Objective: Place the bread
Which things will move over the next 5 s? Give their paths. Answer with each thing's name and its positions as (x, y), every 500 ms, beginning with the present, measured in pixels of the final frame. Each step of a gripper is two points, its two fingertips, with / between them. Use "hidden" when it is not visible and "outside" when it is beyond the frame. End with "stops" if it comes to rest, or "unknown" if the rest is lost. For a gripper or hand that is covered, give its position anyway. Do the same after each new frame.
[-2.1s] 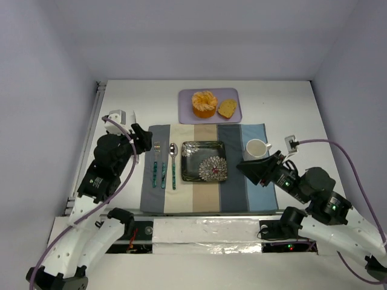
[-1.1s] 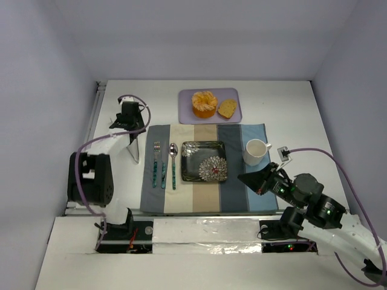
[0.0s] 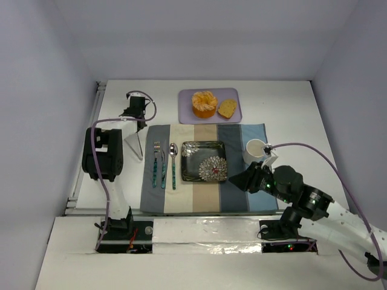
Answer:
metal tongs: (131, 135) (145, 122) (164, 123) (173, 133) (179, 137) (181, 139) (186, 137) (198, 127) (209, 118) (229, 116) (238, 114)
robot's left gripper: (135, 124)/(136, 124) (156, 89)/(158, 89) (172, 114)/(173, 114) (177, 123)/(177, 123) (182, 127)/(182, 127) (186, 130)/(186, 131) (185, 127)/(185, 134) (185, 128)/(190, 136) (178, 133)/(186, 139) (169, 145)/(173, 147) (161, 149)/(167, 152)
robot's right gripper: (229, 178)/(232, 177) (218, 161)/(218, 161) (186, 157)/(195, 153) (174, 158)/(181, 155) (170, 161)/(173, 158) (172, 163)/(173, 161) (178, 157)/(179, 156) (184, 152)/(186, 152) (203, 135)/(208, 135) (227, 133)/(233, 134) (234, 125)/(240, 128)

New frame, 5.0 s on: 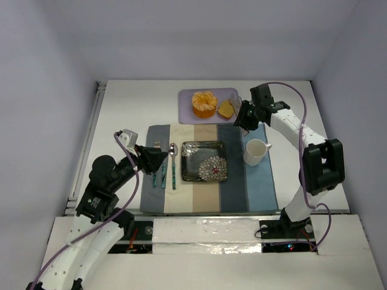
metal tongs: (238, 114) (240, 113) (241, 113) (235, 116) (216, 150) (212, 164) (212, 148) (224, 116) (221, 115) (224, 121) (234, 150)
bread slice: (227, 109) (227, 107) (228, 102) (218, 98) (192, 133) (189, 152) stops
round orange bun: (204, 104) (204, 104) (204, 104) (204, 104) (204, 104) (204, 104) (204, 104) (204, 104) (204, 104) (205, 111) (210, 136)
robot's right gripper: (234, 125)/(240, 128) (236, 128)/(242, 130) (234, 129)/(236, 130) (238, 120)/(240, 121) (211, 178)/(213, 178) (209, 180)/(214, 180) (210, 160)/(216, 161) (218, 129)/(224, 131) (216, 127)/(222, 129) (219, 129)/(223, 130) (228, 171)/(231, 171)

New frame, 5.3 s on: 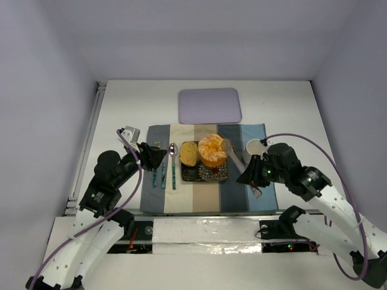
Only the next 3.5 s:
metal tongs: (241, 167) (240, 169) (241, 153) (257, 111) (279, 108) (284, 118) (286, 121) (286, 121)
round orange bun: (213, 150) (212, 160) stops
robot's right gripper: (236, 181)/(239, 182) (233, 188)/(236, 189) (235, 171)/(239, 172) (247, 115)/(249, 117) (280, 119)/(282, 120) (280, 129)/(288, 131) (277, 129)/(293, 133) (276, 103)/(277, 104)

